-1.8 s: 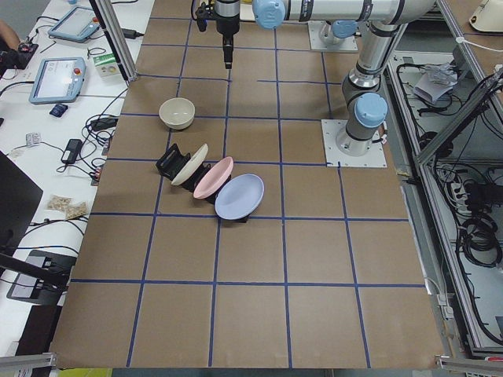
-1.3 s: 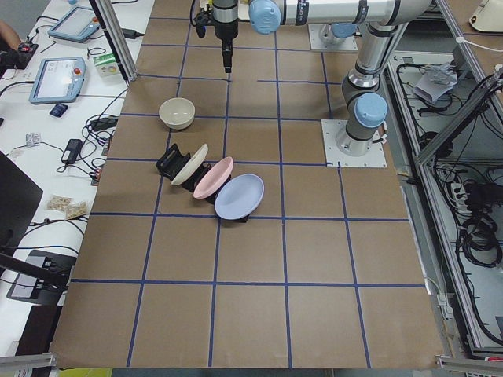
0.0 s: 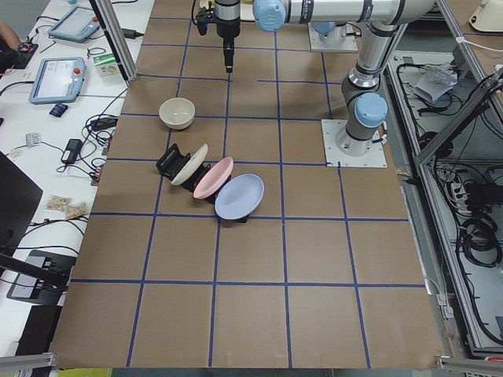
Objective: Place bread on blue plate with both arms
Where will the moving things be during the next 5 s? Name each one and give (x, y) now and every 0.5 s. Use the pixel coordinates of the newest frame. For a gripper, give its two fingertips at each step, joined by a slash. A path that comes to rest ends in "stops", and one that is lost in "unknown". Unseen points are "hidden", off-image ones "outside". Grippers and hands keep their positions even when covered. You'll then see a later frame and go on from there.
blue plate: (239, 196) (239, 196) (239, 196) (239, 196) (239, 196) (240, 195) (241, 194) (243, 192) (247, 187) (251, 180) (264, 145)
left gripper: (229, 73)/(229, 69) (236, 119)/(235, 114) (243, 164)/(241, 158) (249, 204)/(245, 196) (246, 216)/(242, 208) (245, 218)/(242, 210) (245, 216)/(242, 210) (244, 214)/(242, 210) (248, 207)/(246, 203) (252, 200)/(250, 196) (265, 164)/(264, 160)

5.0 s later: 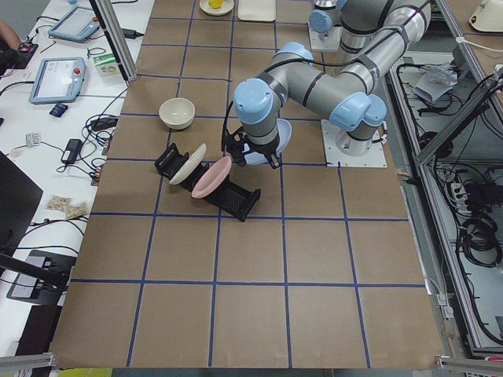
blue plate: (266, 141) (242, 115) (218, 88) (210, 73) (216, 70) (221, 71) (226, 72) stops
yellow ridged bread: hidden hidden hidden hidden (233, 6) (233, 18) (232, 29) (230, 41) (228, 53) (229, 62) (230, 71)
left gripper: (266, 161)/(265, 157) (244, 132)/(243, 129) (222, 104)/(221, 100) (213, 87)/(213, 84) (218, 85)/(218, 81) (220, 88)/(220, 83) (222, 91)/(221, 85) (216, 98)/(216, 92) (209, 106)/(209, 101) (215, 93)/(215, 89) (222, 78)/(222, 73)
right gripper: outside outside outside outside (229, 8)/(229, 5) (229, 20)/(229, 16) (229, 32)/(229, 27) (228, 44)/(228, 39) (227, 56)/(227, 50) outside outside

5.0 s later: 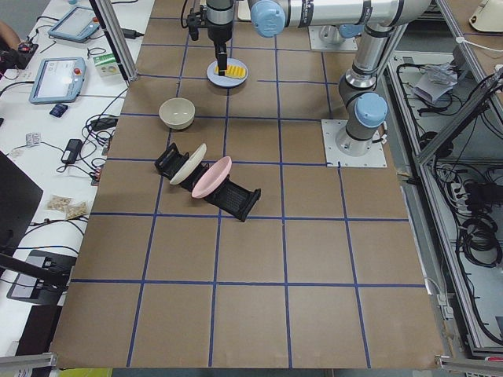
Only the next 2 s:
left gripper: (222, 76)/(222, 71) (227, 75)/(227, 70) (232, 74)/(232, 69) (236, 72)/(236, 68) (237, 72)/(237, 68)

